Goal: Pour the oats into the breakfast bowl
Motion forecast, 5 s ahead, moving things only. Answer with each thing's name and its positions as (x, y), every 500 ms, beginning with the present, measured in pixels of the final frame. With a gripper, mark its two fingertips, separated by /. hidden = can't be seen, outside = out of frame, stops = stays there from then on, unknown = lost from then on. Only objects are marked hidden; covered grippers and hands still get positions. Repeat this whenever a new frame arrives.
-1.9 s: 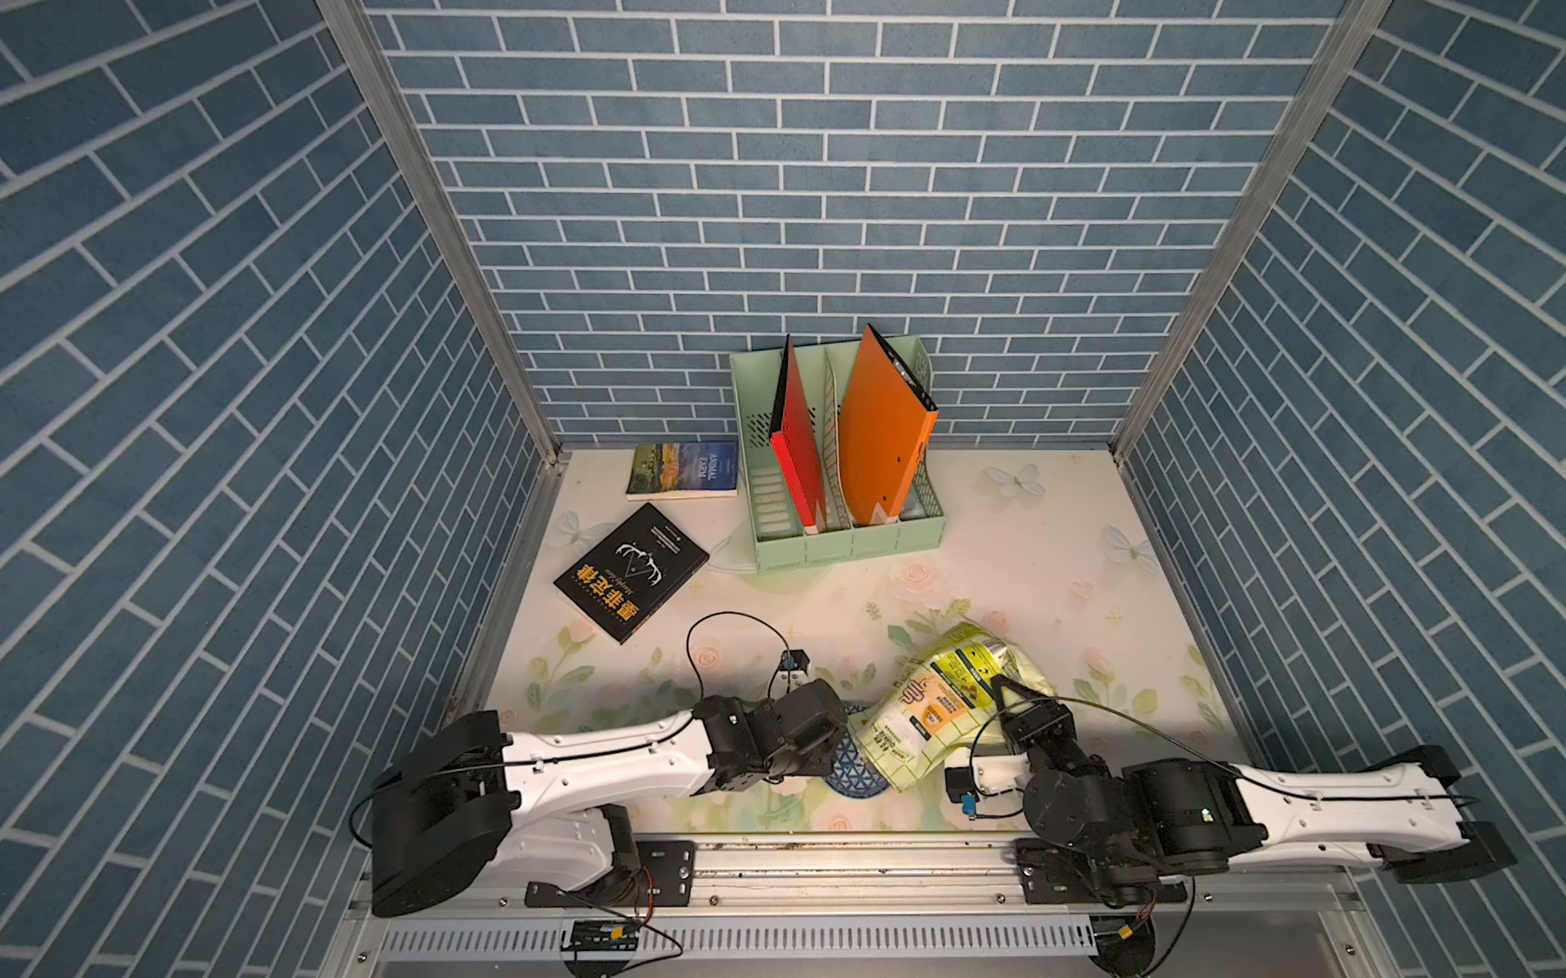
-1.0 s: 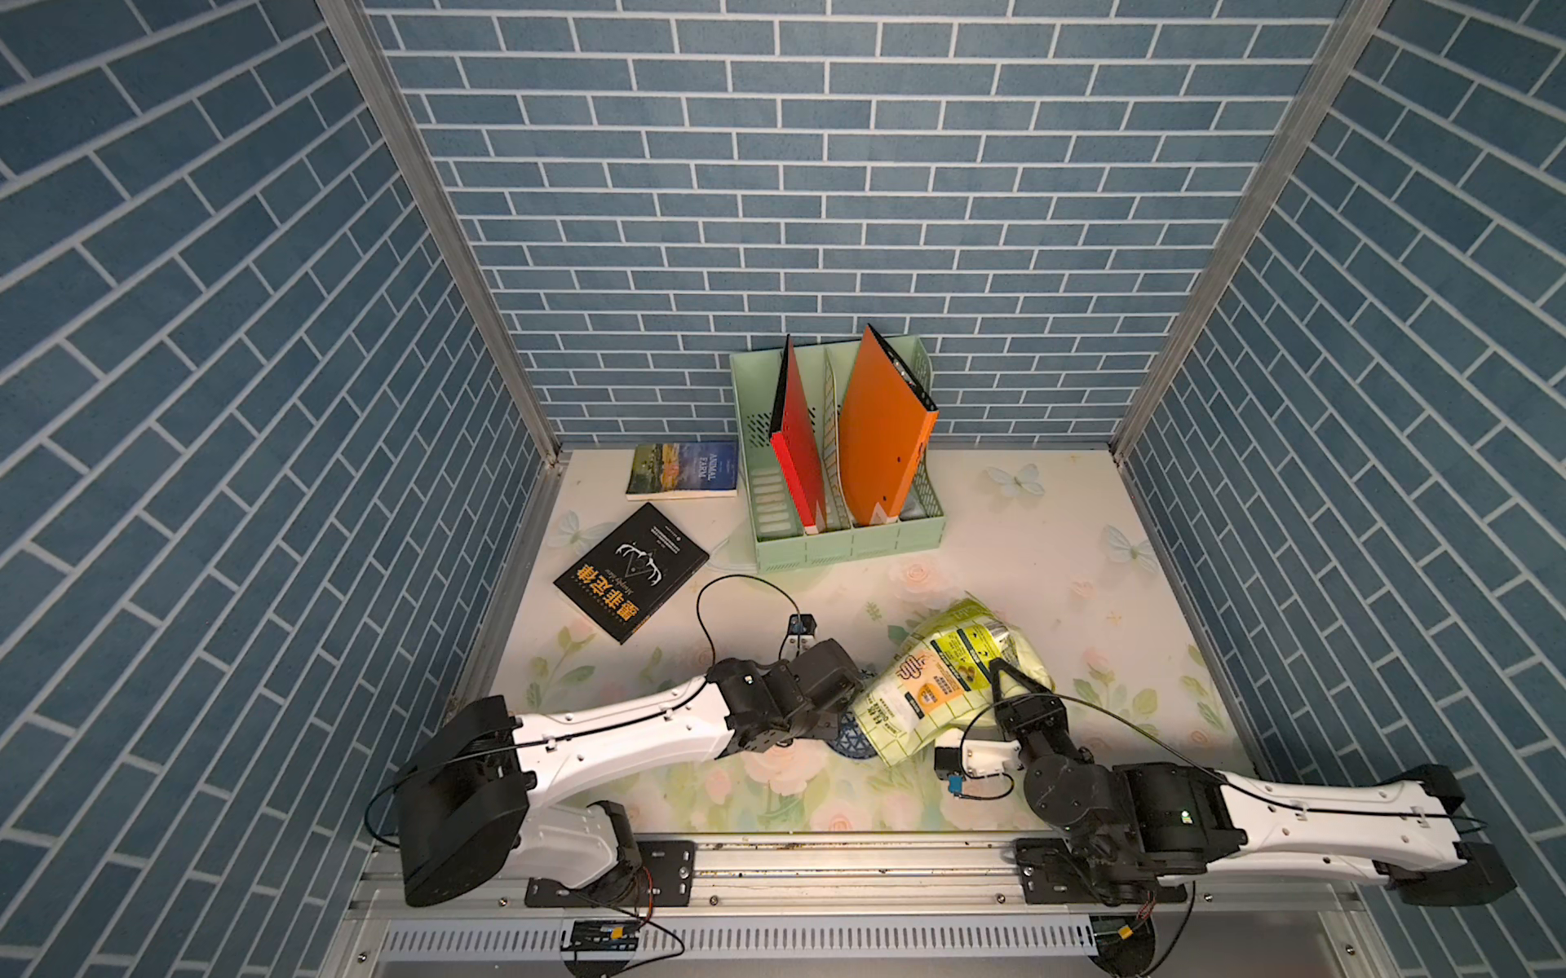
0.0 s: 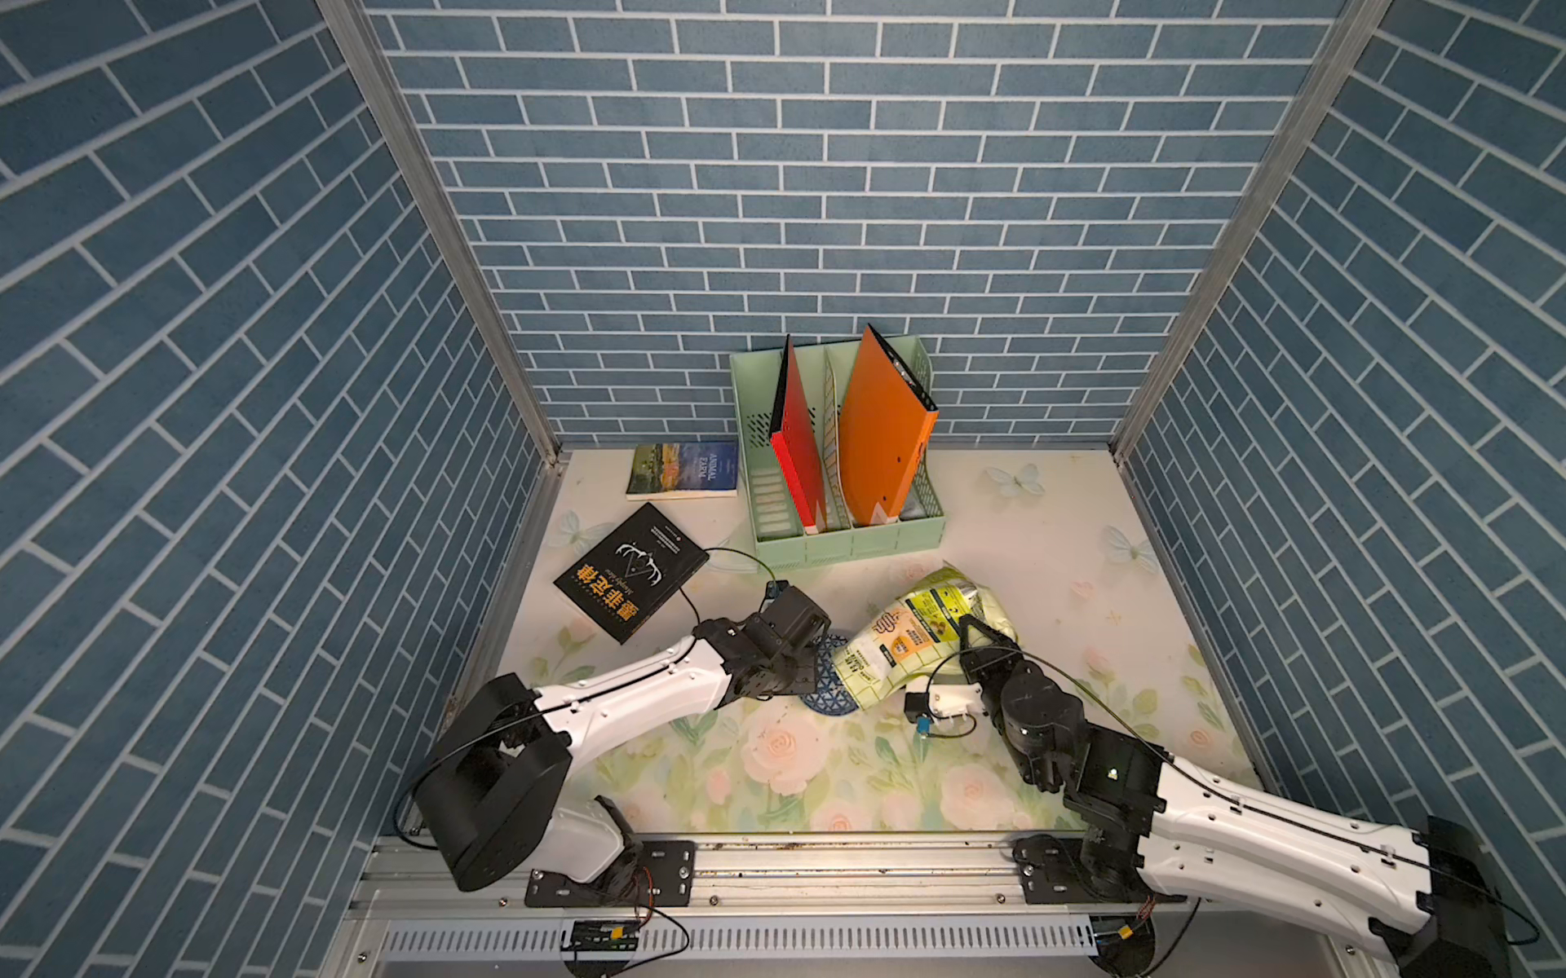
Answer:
green bag of oats: (923, 636) (915, 627) (912, 623) (911, 623) (902, 627) (898, 625) (900, 621) (906, 617) stops
robot's left gripper: (796, 672)/(800, 672) (798, 666)/(802, 665) (799, 666)/(804, 665) (801, 643)/(821, 639) (788, 665)/(807, 661) (786, 664)/(806, 660) (781, 665)/(804, 659) (778, 663)/(803, 656) stops
robot's right gripper: (968, 625)/(966, 617) (963, 610)/(960, 603) (954, 607)/(950, 601) (952, 609)/(947, 603) (942, 610)/(937, 605) (937, 608)/(931, 604) (942, 601)/(937, 597) (949, 597)/(944, 592) stops

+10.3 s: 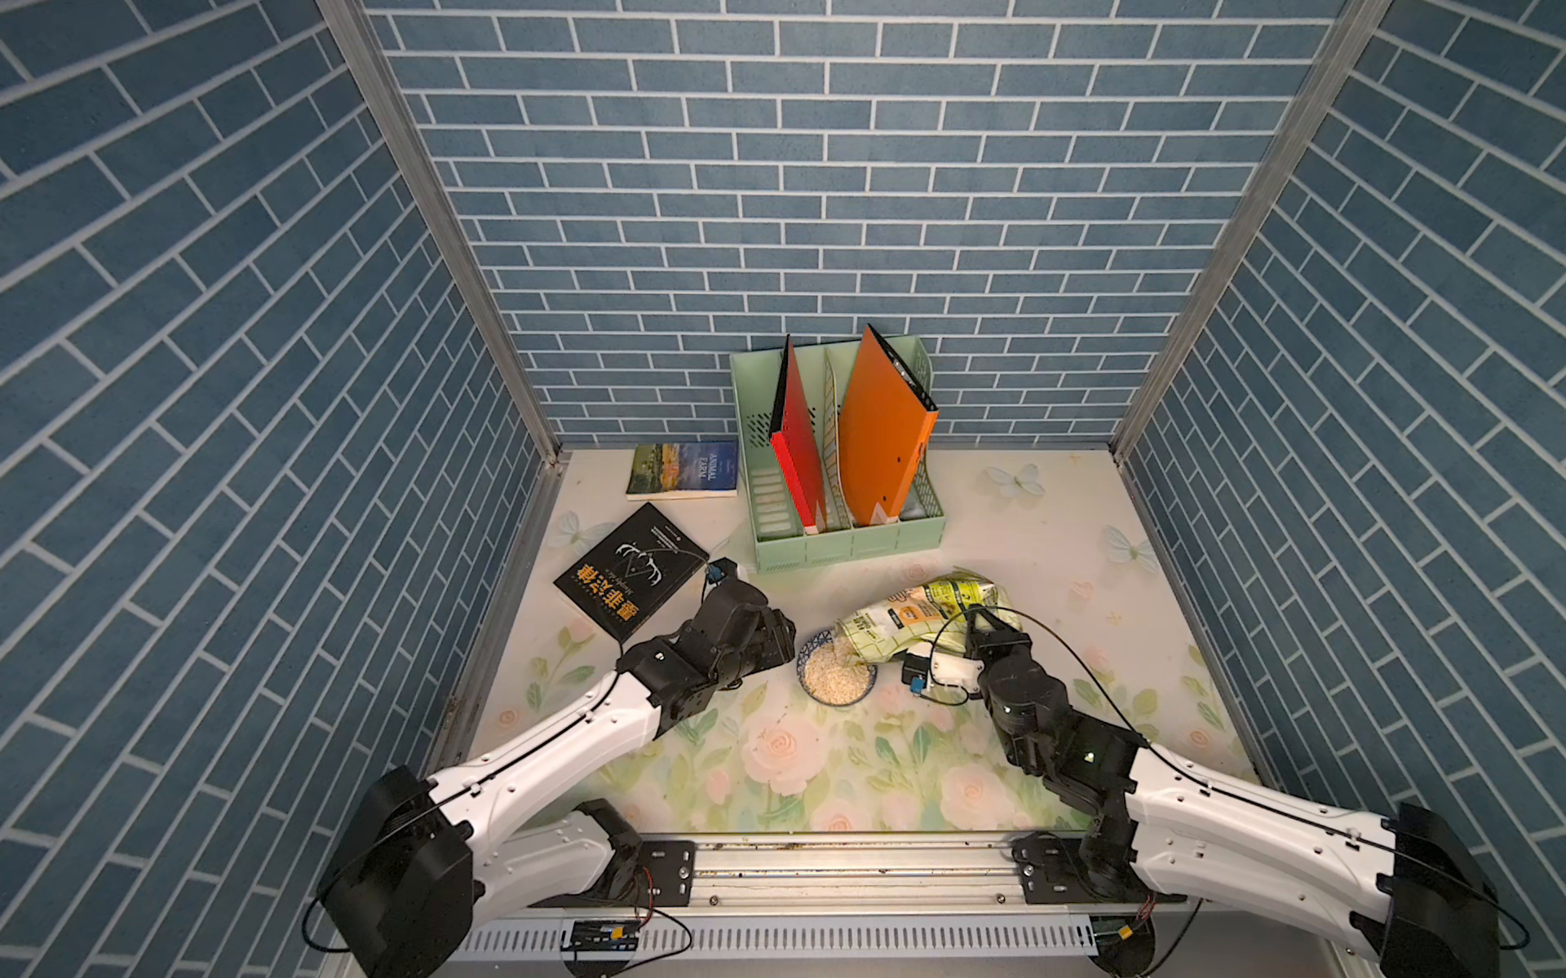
green bag of oats: (920, 621) (927, 624) (933, 607) (951, 573) (956, 570) (940, 576) (934, 591) (934, 601) stops
robot's left gripper: (760, 639)/(793, 628) (758, 618)/(792, 607) (756, 598)/(790, 585) (773, 579)/(803, 567) (792, 587)/(821, 576) (803, 596)/(832, 585) (808, 596)/(837, 586) (811, 598)/(839, 588) (815, 599)/(843, 589) (819, 601)/(847, 592) (836, 601)/(864, 592)
robot's right gripper: (974, 615)/(976, 606) (985, 628)/(989, 619) (984, 624)/(992, 616) (994, 615)/(1006, 612) (967, 629)/(977, 628) (940, 632)/(960, 629) (920, 633)/(976, 622) (912, 608)/(971, 588) (933, 582)/(976, 562) (946, 617)/(981, 589) (962, 594)/(964, 593)

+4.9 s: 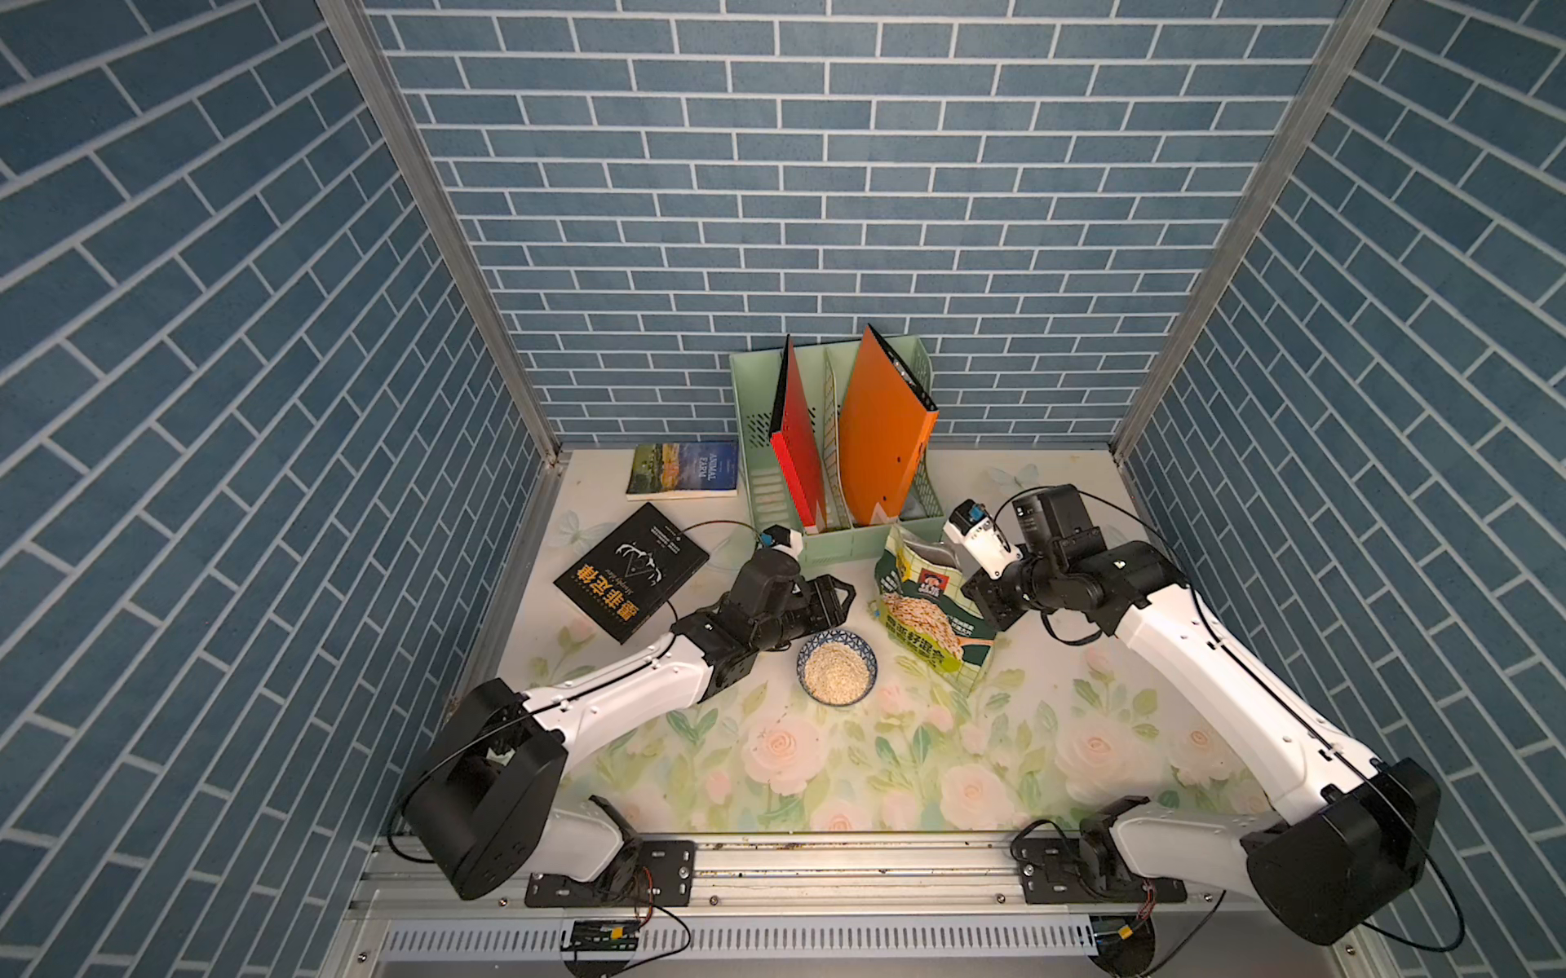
robot's left gripper: (827, 601)/(854, 592) (862, 605)/(890, 598) (877, 607)/(905, 601) (875, 606)/(904, 601) (867, 599)/(897, 594) (851, 584)/(883, 579) (844, 580)/(877, 575) (832, 565)/(869, 562) (767, 534)/(832, 535) (658, 534)/(726, 523) (596, 579)/(661, 561)
robot's right gripper: (963, 592)/(965, 591) (953, 621)/(971, 609) (952, 597)/(955, 596) (942, 583)/(961, 572) (937, 572)/(940, 571) (922, 556)/(924, 555) (919, 563)/(939, 549) (932, 572)/(941, 565) (922, 555)/(959, 529) (1025, 502)/(1103, 501) (1059, 558)/(1127, 573)

